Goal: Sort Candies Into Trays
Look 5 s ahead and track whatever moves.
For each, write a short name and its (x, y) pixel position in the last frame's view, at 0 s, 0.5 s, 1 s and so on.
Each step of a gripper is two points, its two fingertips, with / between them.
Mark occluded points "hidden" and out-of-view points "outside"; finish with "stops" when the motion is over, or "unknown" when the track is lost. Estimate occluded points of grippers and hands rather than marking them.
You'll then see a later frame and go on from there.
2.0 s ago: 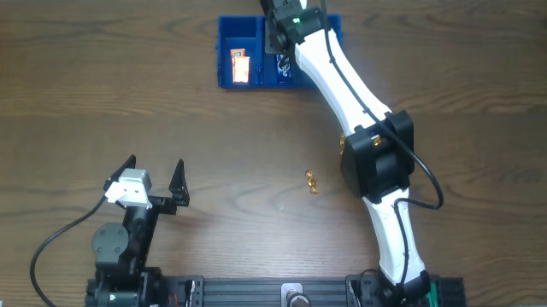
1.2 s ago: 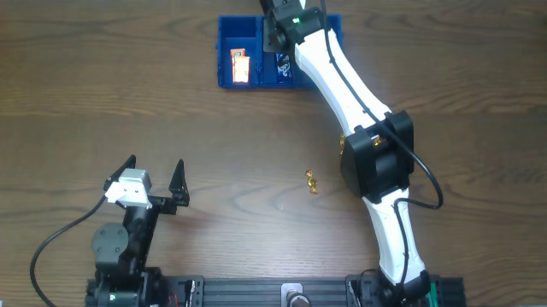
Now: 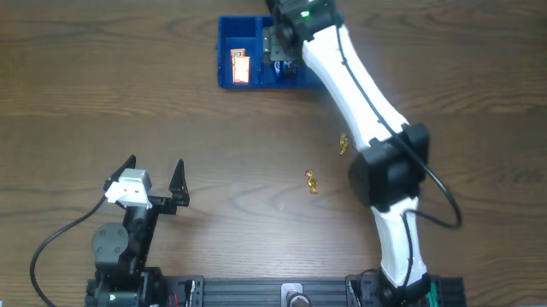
robot's right gripper: (278, 45)/(316, 46) (306, 89)/(352, 88) (295, 113)/(344, 110) (307, 147)/(349, 147) (289, 162)/(329, 158) (293, 177)/(331, 175) (289, 179)/(327, 177) (298, 179)/(319, 178) (308, 181)/(313, 180) (313, 136)/(318, 136) (329, 40)/(334, 40)

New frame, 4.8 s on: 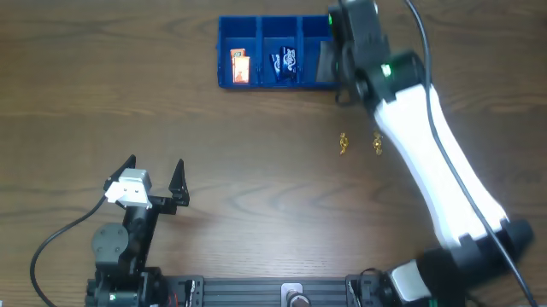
robot's right gripper: (334, 49)/(339, 49) (327, 50)/(332, 50) (316, 39)/(337, 39) (327, 48)/(355, 50) (342, 124)/(373, 129) (330, 138)/(358, 142) (332, 138)/(356, 142) (334, 136)/(353, 138) (337, 137)/(353, 139) (344, 136)/(348, 137) (339, 79)/(344, 80)

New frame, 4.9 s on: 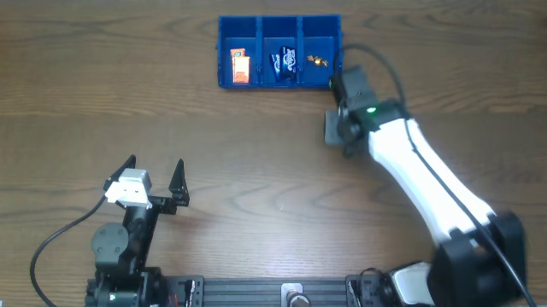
robot's right gripper: (339, 117)/(344, 117) (329, 26)/(334, 26) (326, 39)/(333, 39) (315, 44)/(347, 43) (385, 88)/(427, 94) (359, 138)/(392, 142) (360, 136)/(391, 141) (364, 139)/(393, 144) (369, 140)/(387, 143) stops

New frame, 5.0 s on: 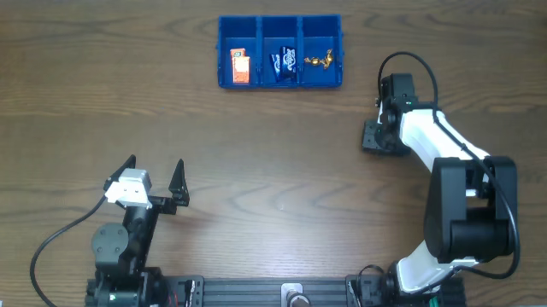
robot's right gripper: (370, 139)/(385, 141) (375, 140)/(380, 141) (355, 104)/(361, 104) (330, 21)/(337, 21) (322, 42)/(328, 42) (306, 42)/(345, 40) (367, 11)/(425, 13) (398, 122)/(452, 128) (378, 145)/(427, 143) (366, 154)/(412, 148) (360, 158)/(404, 152)

